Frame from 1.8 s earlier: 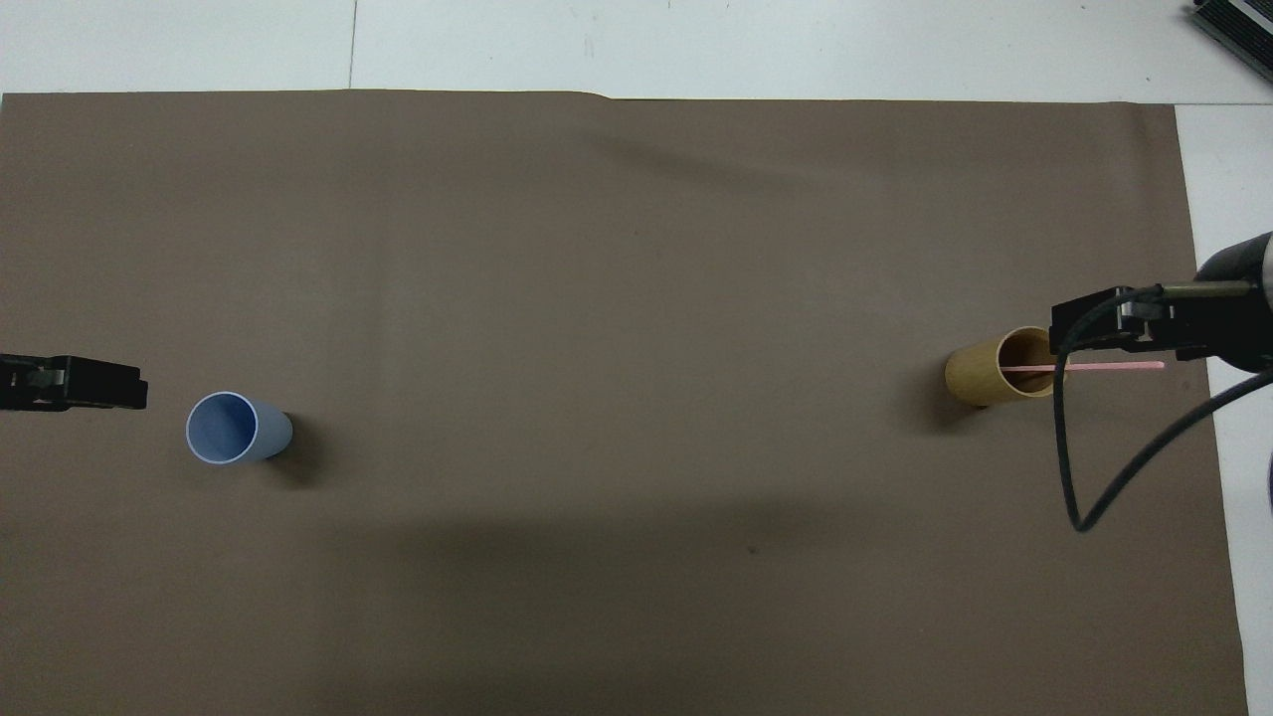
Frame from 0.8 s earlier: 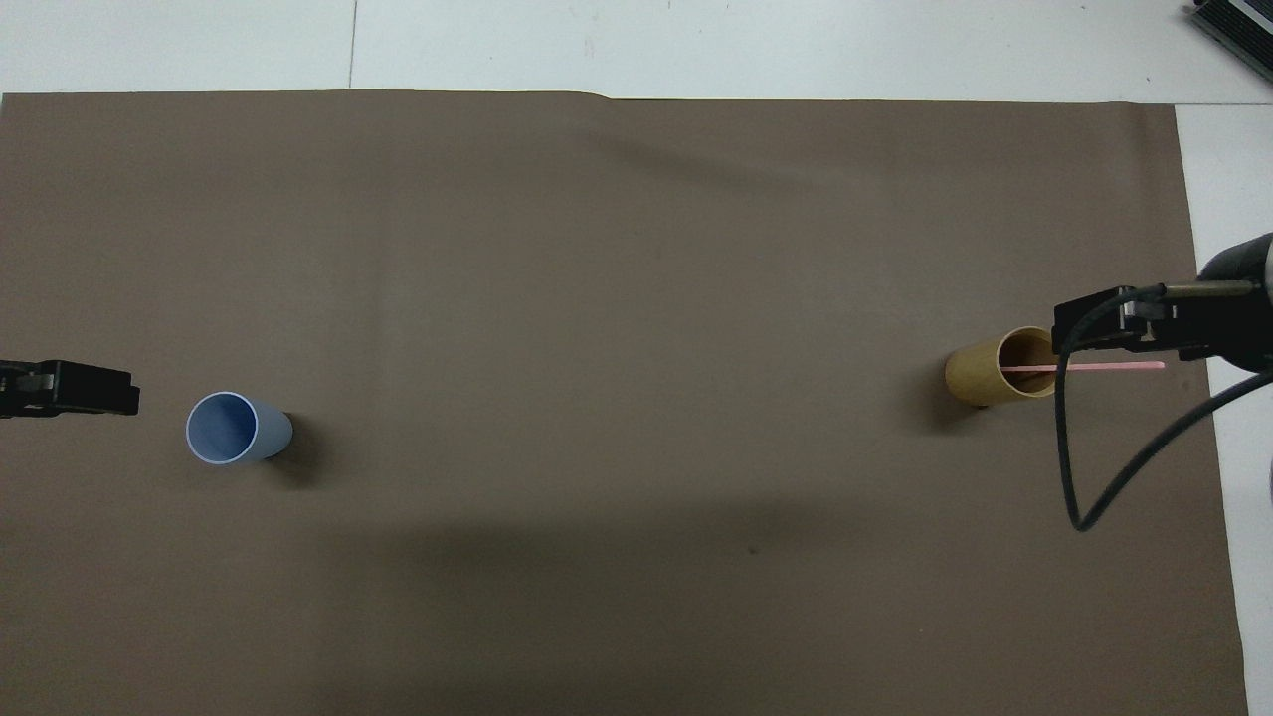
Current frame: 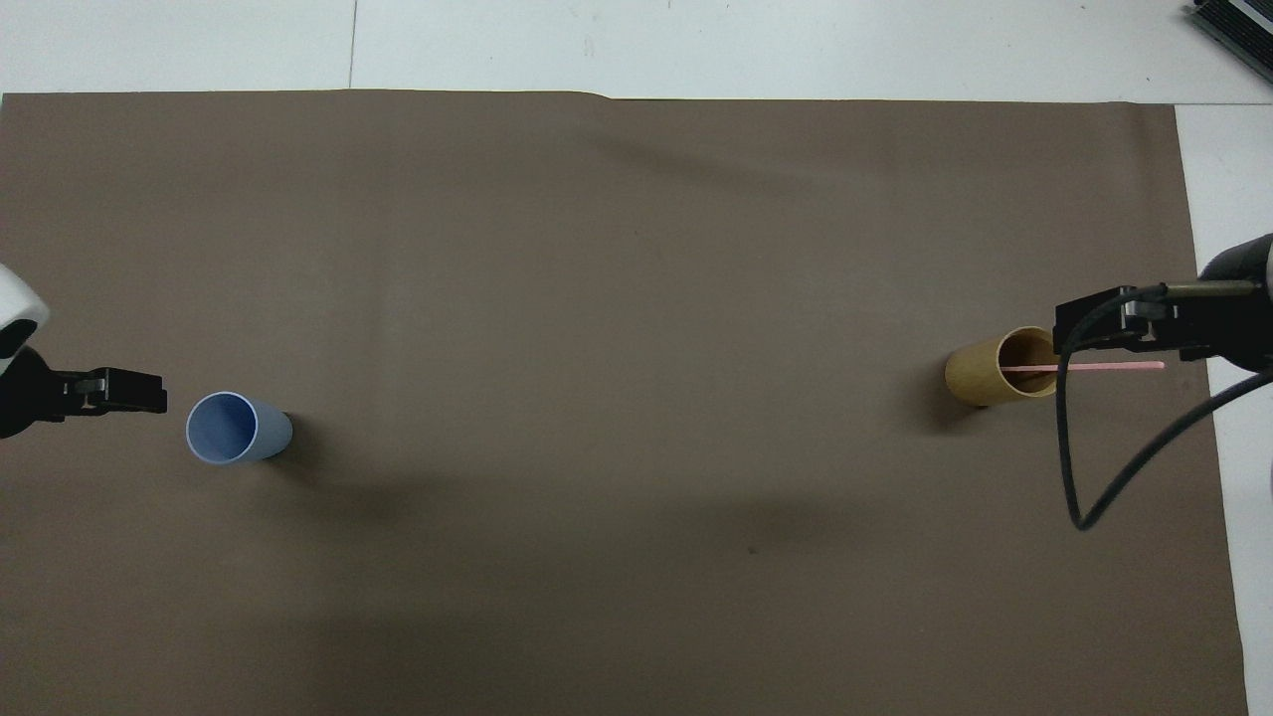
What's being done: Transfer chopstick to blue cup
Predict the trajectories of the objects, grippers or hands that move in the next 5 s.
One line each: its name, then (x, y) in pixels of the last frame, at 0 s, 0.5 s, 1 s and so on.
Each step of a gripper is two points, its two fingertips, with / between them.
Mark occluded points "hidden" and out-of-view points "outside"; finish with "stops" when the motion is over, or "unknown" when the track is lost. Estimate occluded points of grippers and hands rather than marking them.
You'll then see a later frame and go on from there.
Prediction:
blue cup: (237, 428) (238, 428) (238, 428) (230, 426) (314, 402) (512, 415) (567, 438) (572, 438) (563, 438) stops
left gripper: (165, 402)/(159, 392) (190, 411)/(181, 405) (214, 420)/(202, 418) (196, 418)/(185, 418) (284, 393)/(274, 393) (513, 408)/(492, 411) (579, 434)/(554, 434) (585, 434)/(558, 434) (578, 435)/(551, 435) stops
right gripper: (1056, 338)/(1060, 324) (1055, 338)/(1059, 324) (1054, 338)/(1058, 324) (1054, 338)/(1058, 324) (1054, 338)/(1058, 324) (1054, 338)/(1059, 324) (1062, 338)/(1066, 324) (1104, 336)/(1112, 320) (1117, 329)/(1127, 315) (1111, 323)/(1123, 309) (1101, 323)/(1112, 309)

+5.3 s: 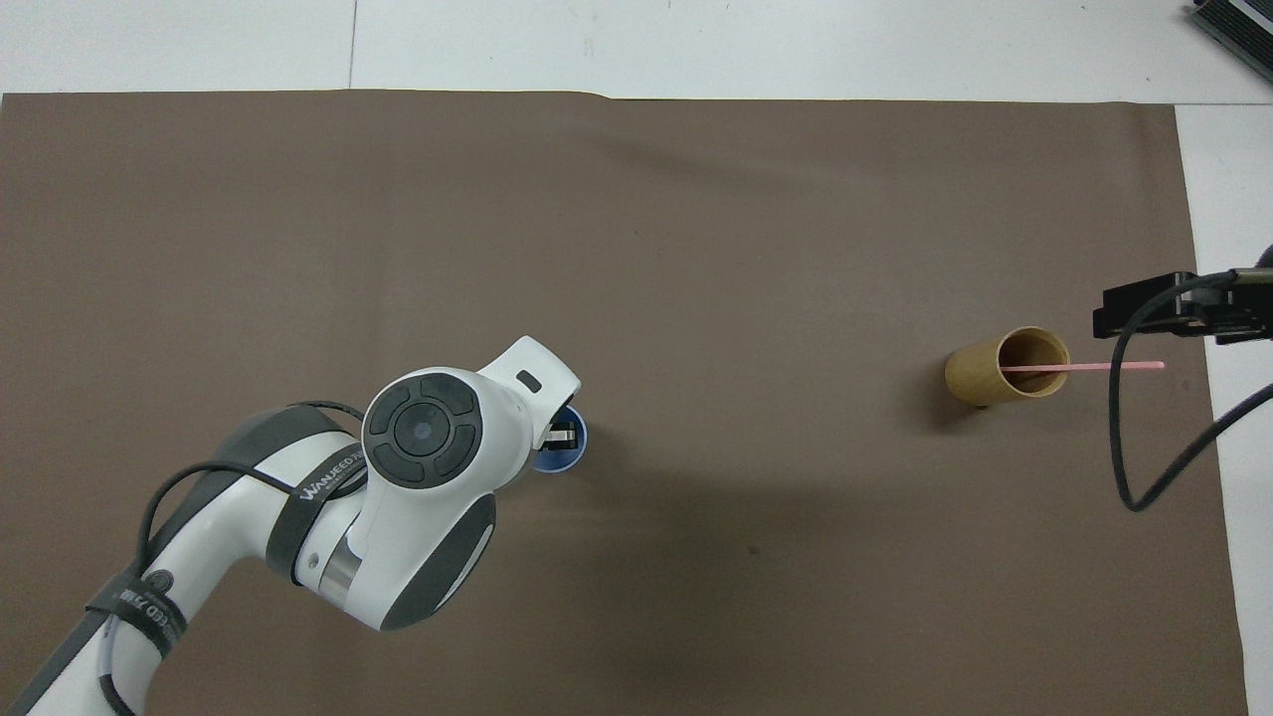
pink chopstick: (1070, 368) (1070, 368) (1070, 368) (1070, 368) (1070, 368) (1070, 368) (1070, 368) (1070, 368) (1069, 358) (1066, 342) (961, 350)
tan bamboo cup: (1006, 368) (1006, 368) (1006, 368) (1006, 368) (1006, 368) (1006, 368) (1006, 368) (1006, 368) (997, 363) (983, 355) (981, 354)
left gripper: (577, 436)/(541, 436) (489, 389)/(461, 391) (288, 351)/(272, 342) (191, 357)/(181, 347) (145, 367)/(135, 356) (127, 385)/(117, 373) (119, 425)/(109, 412) (117, 460)/(107, 446) (117, 458)/(107, 445) (115, 440)/(106, 430) (115, 438)/(105, 428)
right gripper: (1094, 324)/(1104, 310) (1095, 324)/(1105, 310) (1109, 322)/(1122, 310) (1140, 323)/(1156, 310) (1137, 334)/(1160, 325) (1135, 345)/(1166, 339) (1124, 351)/(1159, 346) (1128, 356)/(1158, 352) (1137, 346)/(1165, 342) (1145, 329)/(1172, 325) (1032, 331)/(1045, 324)

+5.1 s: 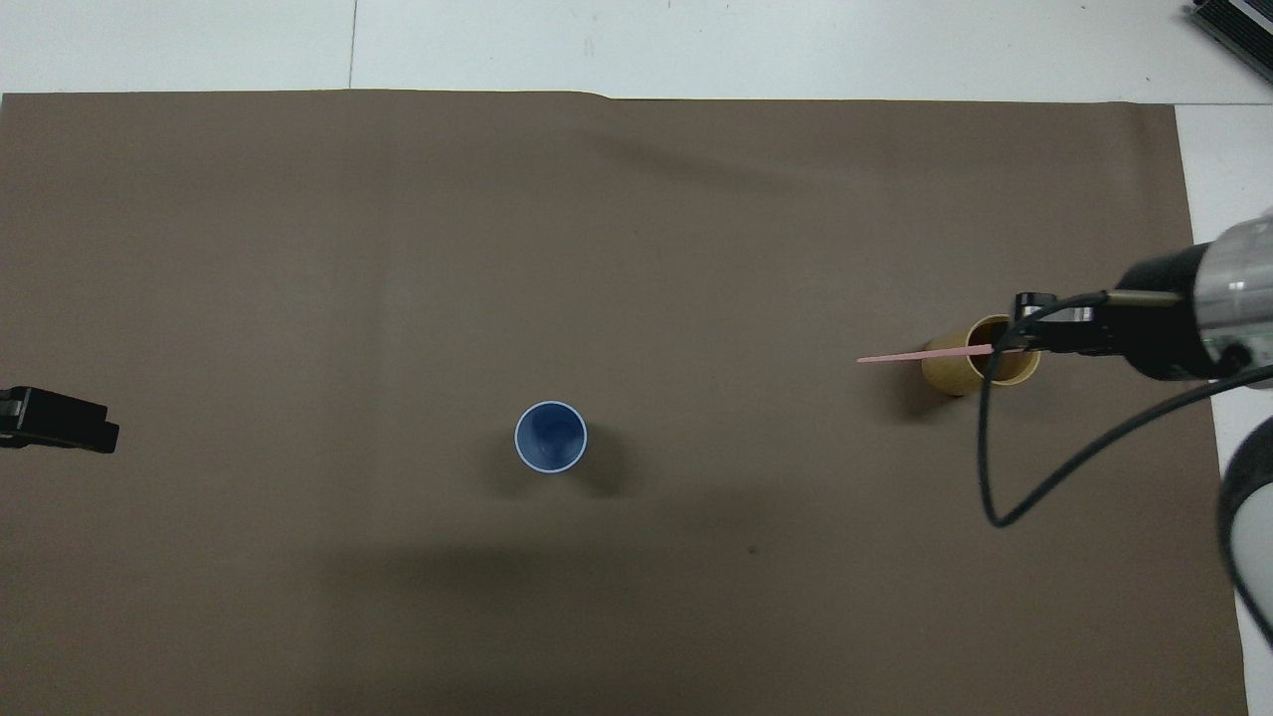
pink chopstick: (945, 352) (788, 395) (640, 424) hidden hidden hidden hidden hidden hidden hidden hidden
right gripper: (1014, 332)/(1024, 324) (820, 378)/(831, 373) (645, 413)/(657, 409) (593, 419)/(605, 415) (598, 415)/(609, 411) (602, 411)/(614, 407) (602, 411)/(614, 407) (589, 420)/(600, 416) (579, 424)/(591, 420) stops

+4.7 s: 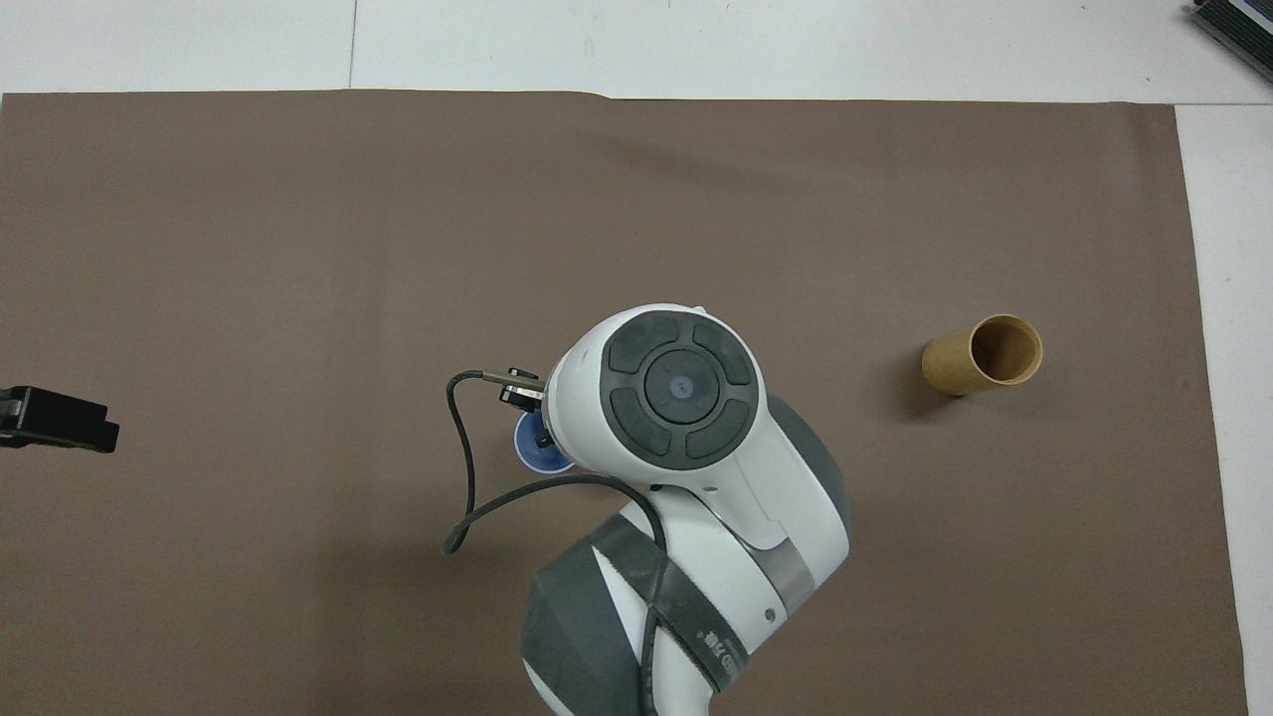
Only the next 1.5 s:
right gripper: (577, 420)/(591, 416) (570, 419)/(600, 411) (696, 379)/(721, 374) (907, 334)/(927, 326)

